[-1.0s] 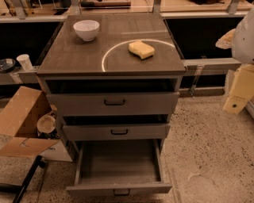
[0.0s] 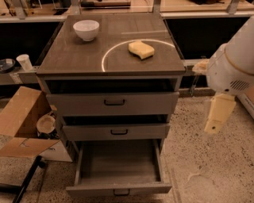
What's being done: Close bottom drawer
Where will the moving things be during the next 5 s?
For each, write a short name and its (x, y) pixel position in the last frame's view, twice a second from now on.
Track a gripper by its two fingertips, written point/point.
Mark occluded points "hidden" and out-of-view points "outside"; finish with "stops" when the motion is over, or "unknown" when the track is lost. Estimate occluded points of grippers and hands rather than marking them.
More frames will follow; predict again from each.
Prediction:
robot gripper with yellow fingers: (193, 69)/(208, 136) (180, 87)/(196, 151) (168, 104)/(184, 166) (158, 118)/(175, 178) (150, 134)/(169, 190) (142, 151)/(163, 201) (138, 162)/(160, 201) (134, 174)/(155, 201) (131, 190)/(146, 201) (133, 201)/(140, 201) (137, 201)/(142, 201)

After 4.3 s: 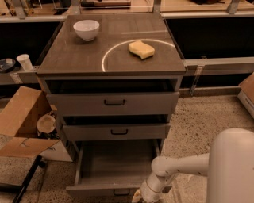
grey drawer with black handle: (119, 168) (119, 168) (119, 168) (119, 168) (119, 168) (119, 166) (119, 160) (119, 154) (119, 149) (119, 147) (119, 145)
robot gripper with yellow fingers: (132, 201)/(140, 201) (136, 201)/(141, 201) (140, 200)/(143, 201) (142, 199)/(144, 201) (141, 197)/(147, 201) (141, 191)/(150, 201) (141, 180)/(154, 201) (142, 175)/(149, 189) (143, 170)/(144, 175) (143, 168)/(144, 171) (143, 166)/(144, 168)

